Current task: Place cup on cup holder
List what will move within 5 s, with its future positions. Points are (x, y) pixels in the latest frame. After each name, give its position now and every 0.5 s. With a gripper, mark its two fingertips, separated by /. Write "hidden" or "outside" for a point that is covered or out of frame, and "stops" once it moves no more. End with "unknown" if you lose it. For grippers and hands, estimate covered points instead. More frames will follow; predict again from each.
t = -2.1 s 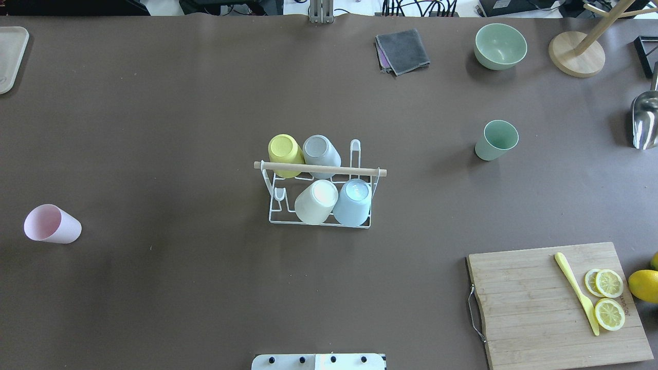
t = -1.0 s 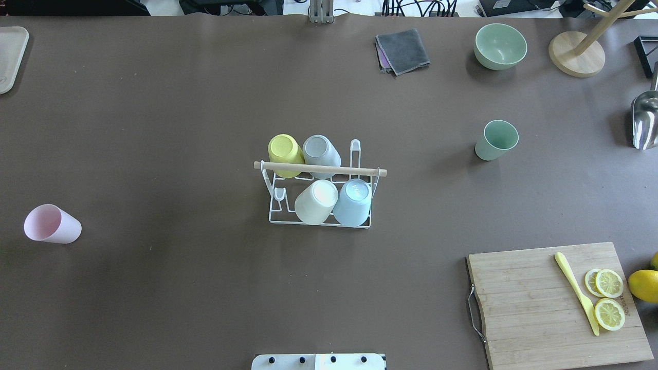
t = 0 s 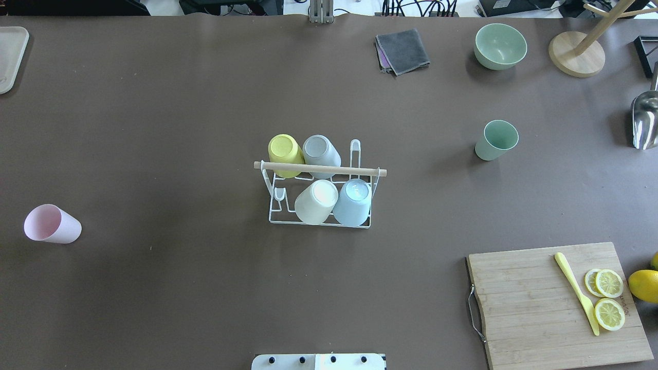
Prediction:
robot's left gripper: outside outside outside outside outside outside outside/(10, 158) (16, 150)/(51, 171) (39, 163)/(70, 183) (49, 180)/(77, 202) (39, 185)/(66, 207)
robot's right gripper: outside outside outside (657, 155)/outside (589, 143)/(634, 149) (538, 132)/(580, 134) (519, 113)/(559, 108) (491, 94)/(526, 84) (470, 93)/(501, 77) (473, 103)/(498, 82) (463, 126)/(487, 105)

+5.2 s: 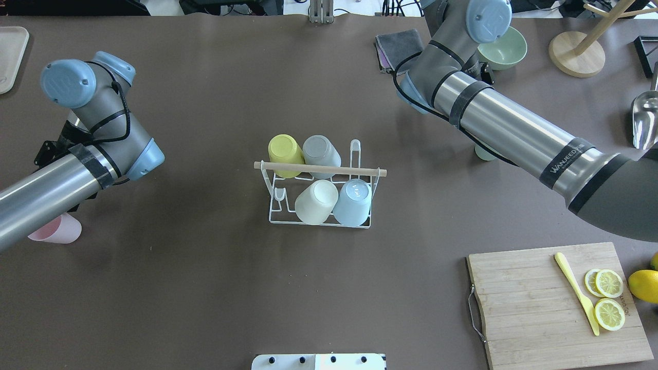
pink cup: (52, 224) (52, 224) (52, 225) (51, 226) (49, 228) (46, 228) (53, 205) (96, 177) (144, 161) (169, 173) (177, 181)
mint green cup: (497, 140) hidden hidden hidden (498, 140) (498, 140) (499, 125) (502, 81) (504, 45) hidden (454, 38)
robot's left gripper: (40, 189)/(67, 210) (41, 198)/(69, 218) (36, 207)/(64, 225) (32, 213)/(61, 231) (30, 216)/(58, 233) (30, 220)/(54, 233) (27, 196)/(51, 208) (90, 164)/(111, 175) (131, 149)/(148, 163) (156, 164)/(170, 182) (164, 171)/(177, 195)
robot's right gripper: (464, 129)/(486, 107) (466, 137)/(487, 115) (471, 144)/(491, 123) (478, 152)/(498, 130) (481, 159)/(501, 137) (485, 161)/(504, 138) (489, 150)/(503, 133) (483, 111)/(500, 93) (480, 81)/(499, 63) (462, 64)/(484, 46) (435, 49)/(458, 34)

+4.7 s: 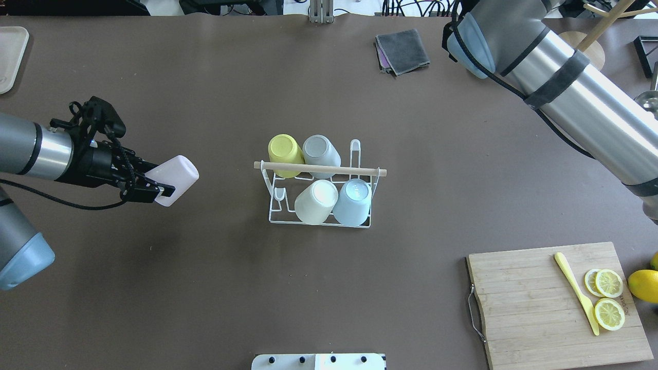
pink cup: (172, 180) (183, 181) (209, 184) (229, 186) (249, 189) (264, 188) (268, 183) (273, 178) (275, 177) (275, 179) (276, 195)
mint green cup: hidden (451, 35) (433, 20) (403, 52) (372, 83) (352, 108) (351, 119) (351, 130) (353, 145) (356, 157) (356, 157)
robot's left gripper: (159, 170)/(172, 189) (177, 170)/(190, 195) (199, 172)/(219, 198) (216, 167)/(243, 190) (238, 184)/(267, 205) (249, 182)/(279, 201) (256, 175)/(284, 192) (259, 172)/(287, 187) (260, 173)/(288, 188) (260, 175)/(287, 189) (252, 176)/(290, 195)
robot's right gripper: (455, 60)/(477, 43) (427, 42)/(449, 28) (410, 12)/outside (388, 8)/(408, 0) (352, 69)/(369, 59) (331, 109)/(348, 98) (328, 127)/(344, 114) (331, 133)/(346, 121) (334, 135)/(349, 123) (337, 130)/(358, 114) (342, 100)/(365, 85)

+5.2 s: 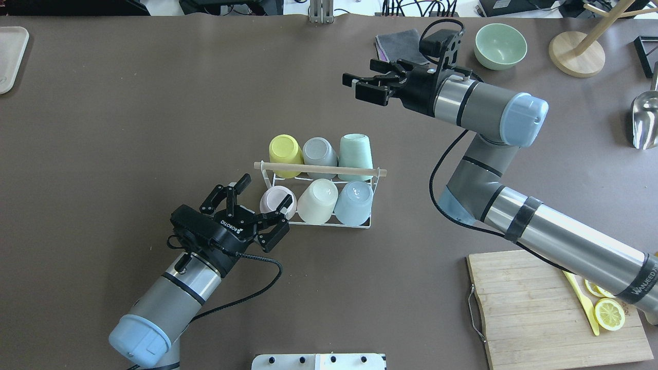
robot's left gripper: (252, 176)/(290, 195) (243, 156)/(282, 175) (215, 125)/(253, 151) (151, 108)/(188, 129) (34, 108)/(75, 117) outside outside outside outside outside outside
robot's right gripper: (345, 77)/(370, 63) (367, 47)/(397, 35) (416, 52)/(452, 43) (463, 79)/(503, 71) (535, 110)/(577, 94) (639, 117)/outside outside outside outside outside outside

